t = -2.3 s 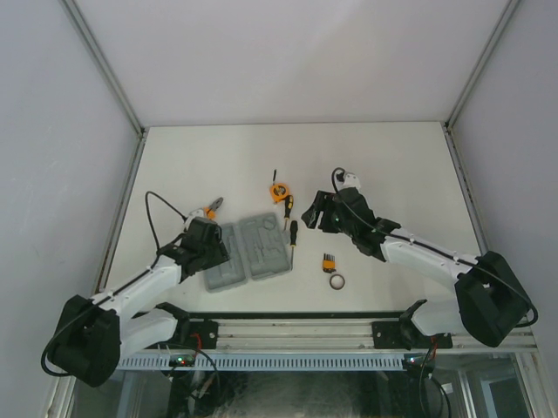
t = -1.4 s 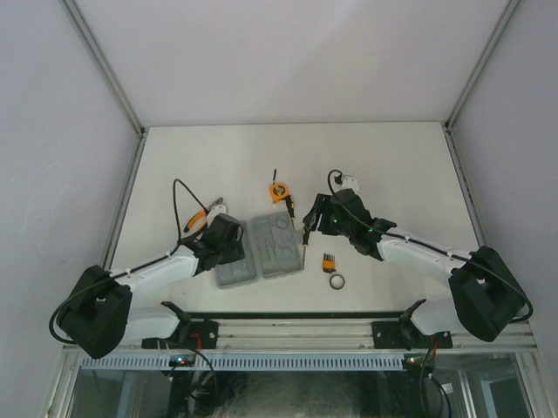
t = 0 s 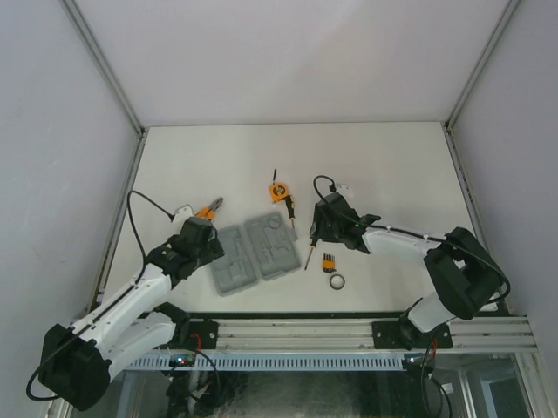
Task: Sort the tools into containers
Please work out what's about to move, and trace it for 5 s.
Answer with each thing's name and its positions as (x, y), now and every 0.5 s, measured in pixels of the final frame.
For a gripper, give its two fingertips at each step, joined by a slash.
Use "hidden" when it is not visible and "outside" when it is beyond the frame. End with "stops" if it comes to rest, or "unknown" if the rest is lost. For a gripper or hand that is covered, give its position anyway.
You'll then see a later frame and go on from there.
long black and yellow screwdriver: (313, 243) (313, 243) (312, 243) (309, 240) (309, 228) (307, 227) (304, 230) (297, 229) (290, 227) stops
left gripper: (217, 240)/(223, 255) (217, 243)/(222, 258) (219, 243)/(224, 257) (218, 241)/(225, 256) (214, 232)/(224, 250) (226, 230)/(239, 248) (241, 230)/(259, 248) (259, 237)/(277, 254) (272, 245)/(287, 260) (276, 247)/(287, 259) (281, 250)/(286, 256)
right gripper: (310, 232)/(319, 238) (308, 233)/(318, 237) (307, 233)/(316, 235) (305, 230)/(314, 232) (306, 217)/(314, 220) (305, 215)/(312, 219) (303, 216)/(310, 222) (296, 216)/(303, 223) (289, 215)/(295, 222) stops

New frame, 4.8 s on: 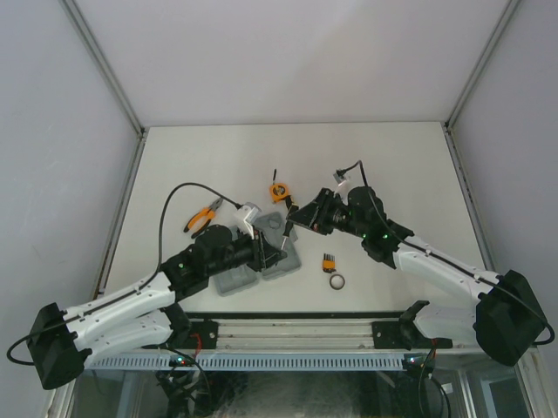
long black and yellow screwdriver: (289, 226) (289, 227) (286, 228) (282, 230) (278, 231) (280, 234) (288, 243) (295, 254) (296, 260) (295, 261) (289, 256)
left gripper: (281, 249)/(287, 256) (282, 252)/(285, 256) (276, 252)/(278, 257) (268, 253)/(270, 258) (266, 254)/(268, 258) (267, 257)/(270, 262) (273, 265)/(275, 270) (277, 273)/(279, 278) (276, 273)/(278, 280) (272, 258)/(282, 281) (254, 242)/(270, 259)
right gripper: (288, 214)/(294, 221) (289, 216)/(296, 222) (301, 210)/(299, 220) (315, 203)/(303, 218) (308, 213)/(297, 234) (300, 224)/(296, 249) (297, 234)/(300, 253) (295, 244)/(298, 258) (298, 253)/(299, 260) (298, 254)/(299, 262) (295, 253)/(294, 262)

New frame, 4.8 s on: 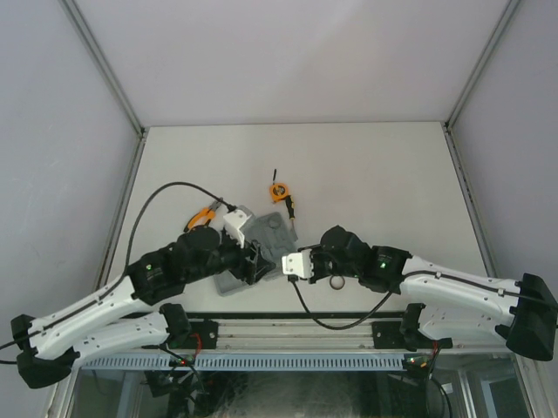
long black and yellow screwdriver: (295, 260) (282, 251) (271, 248) (267, 250) (266, 250) (265, 250) (273, 241) (281, 235) (286, 239) (286, 244) (299, 232)
left gripper: (259, 246)/(275, 266) (248, 238)/(263, 250) (247, 232)/(259, 238) (256, 230)/(261, 234) (255, 229)/(259, 233) (253, 230)/(260, 235) (242, 225)/(260, 233) (227, 226)/(241, 239) (217, 237)/(225, 252) (214, 246)/(220, 261) (218, 252)/(223, 264)
right gripper: (299, 254)/(300, 264) (289, 251)/(288, 261) (280, 250)/(275, 261) (273, 253)/(267, 264) (273, 253)/(267, 264) (274, 255)/(269, 265) (282, 249)/(275, 257) (289, 246)/(282, 254) (294, 248)/(286, 255) (294, 252)/(286, 258) (305, 242)/(297, 247)

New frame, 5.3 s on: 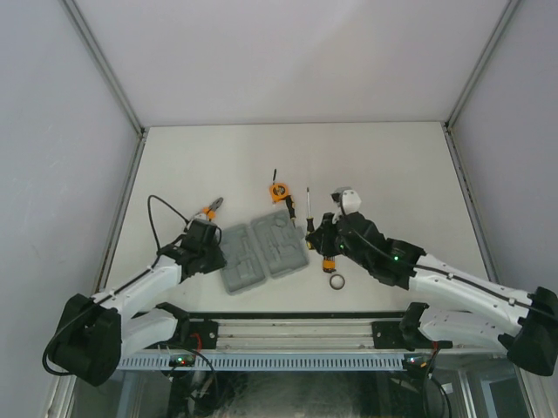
open grey tool case: (263, 251) (278, 251) (273, 263) (259, 256) (262, 241) (263, 230) (266, 237) (272, 247) (278, 256) (285, 259) (288, 259)
long black and yellow screwdriver: (310, 222) (324, 224) (323, 225) (321, 226) (323, 225) (327, 226) (326, 228) (322, 230) (319, 232) (309, 244) (289, 252)
black and yellow screwdriver: (291, 211) (303, 208) (313, 209) stops
left gripper: (221, 255)/(226, 265) (237, 259)/(240, 266) (231, 264)/(233, 269) (219, 262)/(221, 266) (224, 245)/(227, 249) (225, 234)/(228, 238) (227, 241)/(230, 245) (232, 250)/(234, 255) (237, 260)/(239, 265) (246, 263)/(248, 268) (250, 259)/(252, 265)
right gripper: (314, 233)/(306, 239) (326, 233)/(318, 239) (325, 234)/(317, 239) (324, 236)/(316, 241) (325, 236)/(317, 241) (329, 236)/(321, 241) (328, 237)/(320, 243) (325, 240)/(317, 245) (321, 242)/(313, 247) (313, 253)/(306, 259) (295, 261)/(287, 266)

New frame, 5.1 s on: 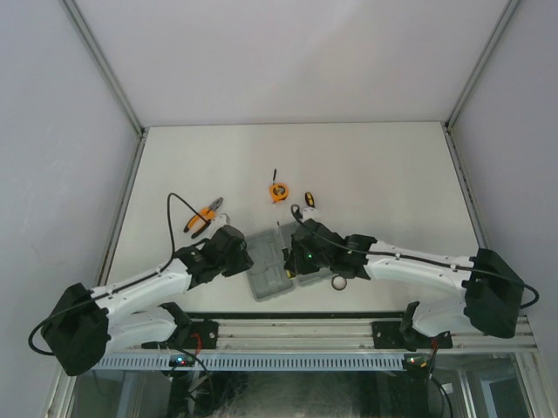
long black and yellow screwdriver: (285, 253) (283, 262) (282, 266) stops
left gripper: (250, 259)/(253, 265) (242, 254)/(245, 262) (239, 253)/(242, 260) (239, 253)/(242, 260) (240, 253)/(242, 260) (240, 253)/(242, 260) (240, 253)/(242, 260) (240, 253)/(242, 260) (239, 252)/(242, 260) (233, 244)/(238, 257) (227, 229)/(235, 245)
right gripper: (292, 262)/(284, 266) (290, 271)/(282, 275) (289, 274)/(282, 278) (289, 273)/(281, 277) (289, 273)/(281, 277) (289, 273)/(280, 277) (290, 272)/(279, 276) (290, 269)/(279, 273) (290, 264)/(279, 268) (289, 249)/(276, 252) (301, 239)/(289, 235)

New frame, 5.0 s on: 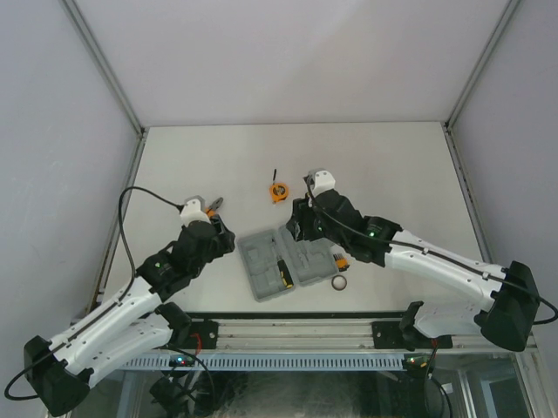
left gripper: (227, 229)/(235, 245) (225, 217)/(235, 237) (222, 215)/(234, 234) (223, 220)/(235, 239) (225, 225)/(236, 245) (228, 226)/(241, 246) (230, 227)/(243, 248) stops
right gripper: (301, 239)/(289, 234) (310, 233)/(289, 236) (302, 234)/(281, 236) (293, 240)/(276, 242) (284, 247)/(272, 248) (284, 256)/(276, 257) (286, 260)/(279, 262) stops

